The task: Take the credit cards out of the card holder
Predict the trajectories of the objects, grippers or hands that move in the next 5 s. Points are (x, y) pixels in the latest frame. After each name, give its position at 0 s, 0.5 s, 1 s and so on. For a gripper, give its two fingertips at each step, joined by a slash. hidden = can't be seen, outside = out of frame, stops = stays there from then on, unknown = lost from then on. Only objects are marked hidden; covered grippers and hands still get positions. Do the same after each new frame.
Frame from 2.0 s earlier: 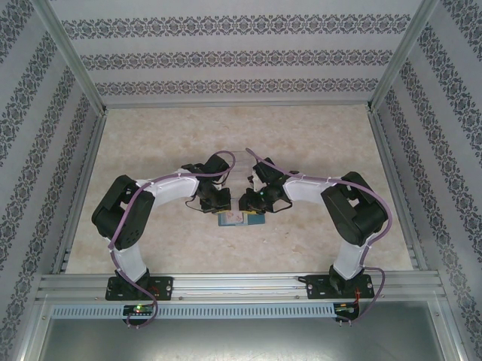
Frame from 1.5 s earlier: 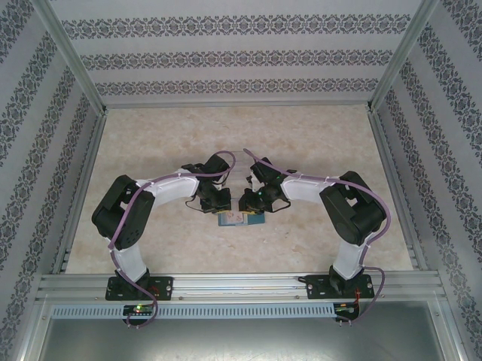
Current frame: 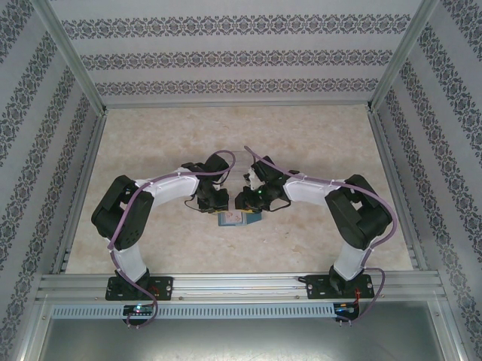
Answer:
pale pink credit card: (233, 211) (233, 211) (236, 211) (236, 211) (236, 211) (237, 211) (239, 211) (243, 211) (247, 211) stops
robot's right gripper: (236, 208)/(241, 210) (235, 209)/(240, 211) (238, 210)/(242, 211) (239, 208)/(243, 210) (240, 206)/(245, 207) (240, 208)/(245, 209) (240, 209)/(244, 210) (243, 209)/(244, 210) (252, 209)/(252, 209) (258, 208)/(259, 208) (253, 208)/(255, 209)

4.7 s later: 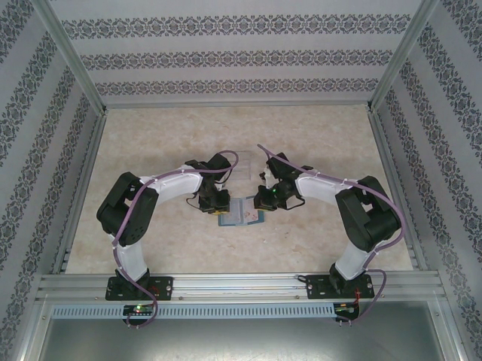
pale pink credit card: (251, 210) (248, 209) (250, 206) (252, 201) (258, 190) hidden hidden hidden (241, 165) stops
robot's left gripper: (221, 212)/(225, 212) (221, 212)/(225, 212) (221, 212)/(225, 212) (220, 210)/(224, 210) (213, 208)/(217, 207) (204, 210)/(209, 208) (200, 210)/(204, 209) stops
robot's right gripper: (255, 208)/(257, 208) (251, 208)/(254, 208) (250, 207)/(252, 207) (251, 199)/(252, 199) (256, 187)/(256, 187) (253, 170)/(253, 169) (245, 160)/(245, 160) (240, 162)/(240, 161) (241, 166)/(241, 166) (239, 166)/(239, 166) (238, 161)/(238, 160)

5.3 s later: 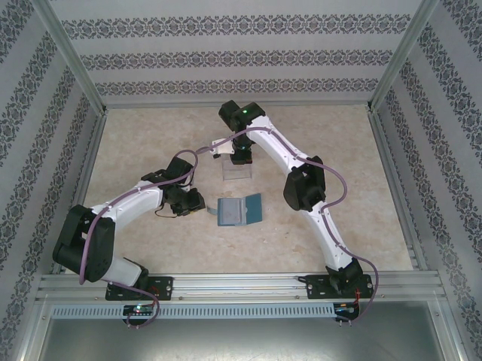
pale pink credit card: (240, 162) (240, 165) hidden hidden (238, 172) stops
robot's left gripper: (197, 209)/(202, 208) (197, 211)/(202, 209) (196, 212)/(201, 210) (196, 212)/(201, 210) (196, 212)/(201, 210) (196, 212)/(201, 210) (196, 212)/(201, 210) (196, 210)/(201, 208) (210, 198)/(213, 197) (220, 205)/(220, 205) (218, 210)/(218, 210)
robot's right gripper: (238, 162)/(238, 162) (241, 167)/(241, 166) (241, 174)/(241, 173) (239, 174)/(239, 171) (239, 170)/(238, 165) (237, 166)/(237, 159) (237, 166)/(237, 159) (237, 163)/(238, 156) (238, 161)/(243, 156) (241, 179)/(244, 179) (230, 193)/(231, 193)

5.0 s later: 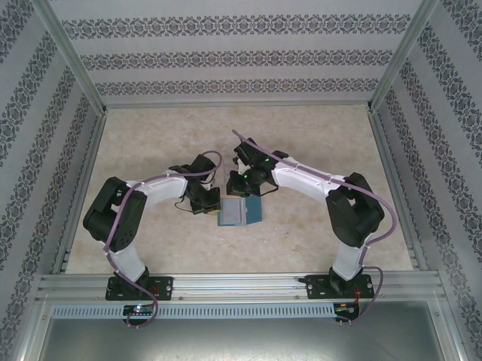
robot's right gripper: (229, 193)/(231, 194) (225, 206)/(226, 207) (226, 210)/(227, 211) (225, 210)/(231, 211) (232, 210)/(239, 210) (238, 209)/(247, 210) (243, 208)/(254, 208) (244, 207)/(245, 207) (248, 207)/(253, 207) (259, 207)/(265, 207) (257, 202)/(263, 202)

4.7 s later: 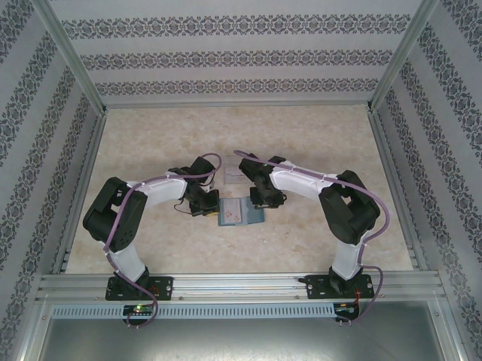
robot's left gripper: (217, 213)/(217, 213) (219, 207)/(219, 207) (230, 210)/(230, 210) stops
robot's right gripper: (261, 207)/(268, 207) (248, 202)/(253, 202) (243, 211)/(247, 212) (246, 211)/(250, 212) (237, 207)/(240, 208) (238, 208)/(241, 209) (241, 208)/(244, 209) stops

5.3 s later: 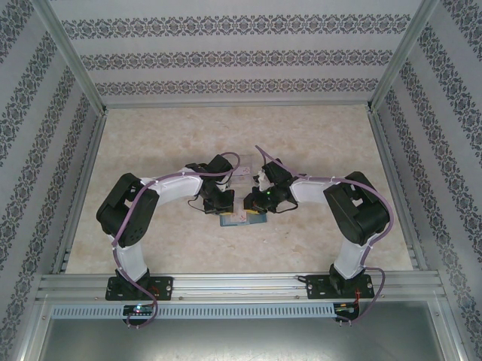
pale pink credit card: (239, 211) (238, 211) (237, 210) (239, 210) (241, 210) (242, 210) (242, 209) (243, 208) (246, 208) (250, 206) (259, 198)
robot's left gripper: (230, 213)/(230, 213) (229, 213)/(229, 213) (228, 213)/(229, 212) (228, 212)/(229, 211) (228, 211)/(229, 211) (231, 213)/(231, 213) (230, 215)/(230, 215) (229, 215)/(229, 215) (228, 215)/(228, 215) (224, 213)/(226, 213) (219, 208)/(221, 208)
robot's right gripper: (243, 209)/(245, 210) (244, 209)/(245, 209) (244, 208)/(244, 208) (245, 207)/(245, 208) (247, 208)/(248, 208) (247, 207)/(248, 207) (248, 207)/(248, 207) (249, 205)/(249, 205) (252, 204)/(252, 204) (254, 201)/(254, 201) (259, 193)/(259, 193)

